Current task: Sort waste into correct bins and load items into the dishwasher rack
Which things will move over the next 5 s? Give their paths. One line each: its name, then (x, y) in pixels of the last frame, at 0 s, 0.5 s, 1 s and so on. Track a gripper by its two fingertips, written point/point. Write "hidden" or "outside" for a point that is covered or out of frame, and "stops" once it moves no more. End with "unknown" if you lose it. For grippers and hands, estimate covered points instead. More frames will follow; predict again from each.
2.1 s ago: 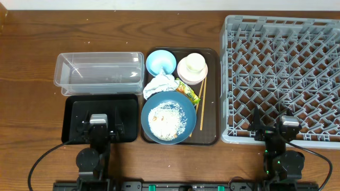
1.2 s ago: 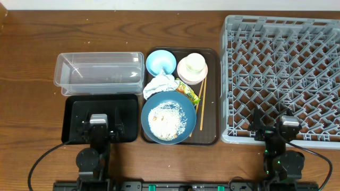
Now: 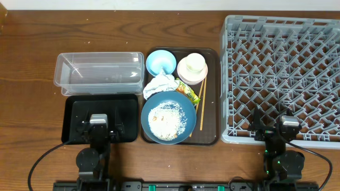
robot's left gripper: (89, 109)/(116, 108) (96, 108)/(122, 110) (90, 110)/(119, 112) (129, 81)/(132, 80) (154, 80)/(168, 82) (157, 82)/(173, 84) (157, 82)/(172, 85) (157, 87)/(169, 89) (161, 84)/(162, 84) (135, 55)/(136, 55) (94, 57)/(95, 57)

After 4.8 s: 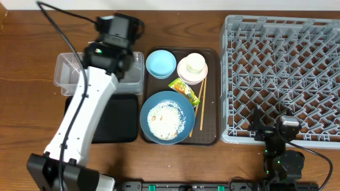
large dark blue plate: (167, 118) (167, 118) (167, 118) (167, 118) (167, 118) (167, 118) (167, 118) (166, 116) (165, 113) (166, 110) (137, 106)
rice and food scraps: (166, 121) (166, 121) (166, 121) (166, 121) (166, 121) (166, 121) (166, 121) (165, 118) (164, 114) (165, 111) hidden
robot's left gripper: (105, 52)/(106, 52) (96, 65)/(97, 65) (93, 71)/(110, 67) (118, 61)/(136, 56) (178, 92)/(191, 95) (193, 120)/(202, 124) (192, 122)/(197, 124) (192, 121)/(193, 122) (191, 121)/(191, 121) (191, 119)/(192, 119) (163, 105)/(164, 105)

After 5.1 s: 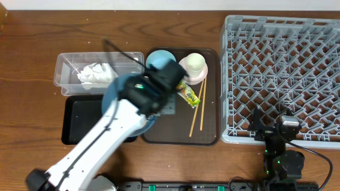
large dark blue plate: (131, 105) (109, 102) (106, 97) (100, 96) (96, 93) (95, 93) (95, 93) (95, 93) (96, 95) (97, 97) (107, 102)
rice and food scraps: hidden (107, 113) (104, 109) (101, 115) (98, 118) stops
robot's left gripper: (157, 102)/(158, 102) (126, 90)/(127, 89) (114, 88)/(114, 87) (100, 88)/(100, 88) (91, 88)/(91, 88) (90, 87)/(90, 87) (89, 87)/(89, 87) (89, 87)/(89, 87) (89, 87)/(89, 87) (91, 90)/(91, 90) (109, 98)/(109, 98)
robot's right gripper: (257, 107)/(286, 109) (257, 107)/(286, 109) (257, 107)/(286, 109) (257, 107)/(286, 109) (257, 107)/(286, 109) (257, 107)/(286, 109) (257, 107)/(286, 109) (256, 107)/(286, 109) (256, 103)/(286, 103) (224, 85)/(238, 82) (200, 90)/(209, 87)

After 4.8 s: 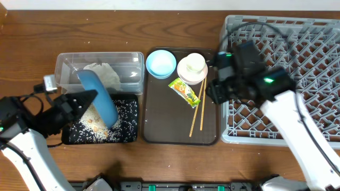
large dark blue plate: (98, 98) (120, 108) (126, 111) (130, 110) (144, 107) (161, 105) (167, 106) stops
yellow-green snack wrapper: (184, 92) (184, 92) (184, 92) (183, 82) (190, 58) (208, 43) (208, 32) (180, 31) (138, 52) (126, 71) (126, 72)
robot's left gripper: (96, 93)/(96, 93) (126, 105)/(126, 105) (135, 110)/(136, 110) (137, 110)/(138, 111) (158, 108)/(159, 108) (185, 112)/(186, 113) (181, 108)/(195, 113) (110, 88)/(127, 86) (62, 108)/(78, 95) (65, 110)/(80, 97) (70, 109)/(87, 96)
robot's right gripper: (206, 91)/(214, 88) (186, 93)/(195, 88) (187, 105)/(193, 101) (188, 101)/(188, 101) (197, 73)/(197, 73) (210, 63)/(210, 63) (210, 54)/(210, 54) (188, 45)/(188, 45) (126, 70)/(127, 68) (117, 74)/(128, 64) (153, 92)/(164, 84)

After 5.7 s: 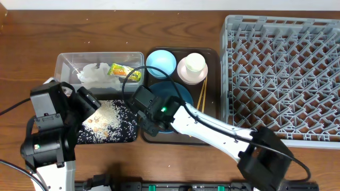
large dark blue plate: (167, 107) (167, 107) (167, 107) (168, 108) (175, 91) (199, 72) (232, 60) (254, 53) (266, 56) (276, 61) (282, 63)
robot's right gripper: (147, 124)/(151, 118) (147, 130)/(151, 125) (150, 133)/(154, 128) (153, 130)/(153, 130) (145, 122)/(145, 122) (234, 84)/(234, 84) (258, 66)/(258, 66) (259, 55)/(259, 55) (272, 59)/(272, 59) (296, 65)/(295, 66) (315, 67)/(315, 71)

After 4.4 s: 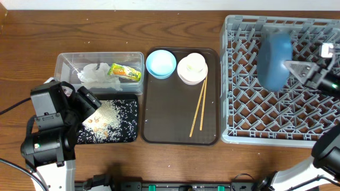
large dark blue plate: (275, 61) (281, 63) (285, 64) stops
robot's right gripper: (288, 63)/(288, 63) (313, 68)/(312, 72) (298, 60)/(306, 69) (238, 55)/(263, 52) (195, 72)/(203, 70) (186, 106)/(187, 106) (194, 111)/(196, 111) (193, 110)/(197, 110) (195, 109)/(199, 110) (198, 114)/(201, 114) (200, 114)/(200, 114)

